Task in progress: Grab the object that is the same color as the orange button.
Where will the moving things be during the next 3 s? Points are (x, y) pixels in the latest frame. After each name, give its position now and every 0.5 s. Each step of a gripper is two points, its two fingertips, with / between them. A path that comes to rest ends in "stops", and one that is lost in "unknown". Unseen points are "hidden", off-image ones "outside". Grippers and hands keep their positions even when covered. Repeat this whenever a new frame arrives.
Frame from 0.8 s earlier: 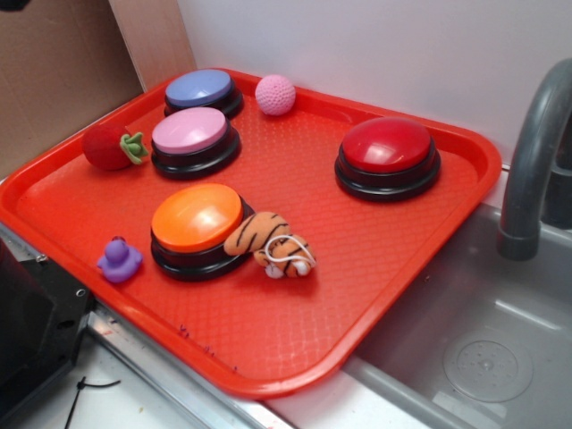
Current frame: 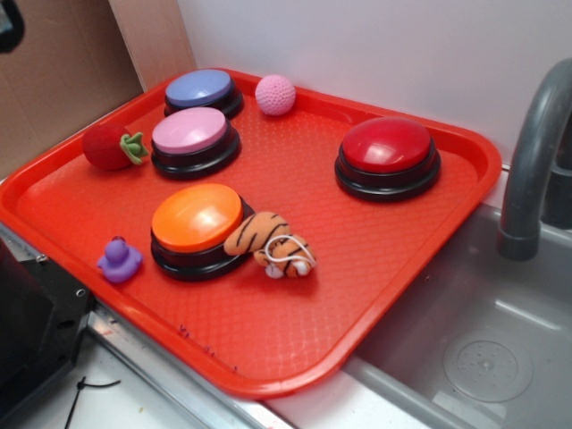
orange striped plush tiger: (271, 244) (271, 244) (271, 244) (271, 243) (275, 241) (263, 211) (181, 113)
robot's right gripper: (4, 2)/(14, 28) (140, 51)/(104, 105) (242, 133)/(204, 192) (283, 207)/(244, 264) (287, 235)/(256, 285) (270, 217)/(251, 252) (175, 123)/(182, 148)

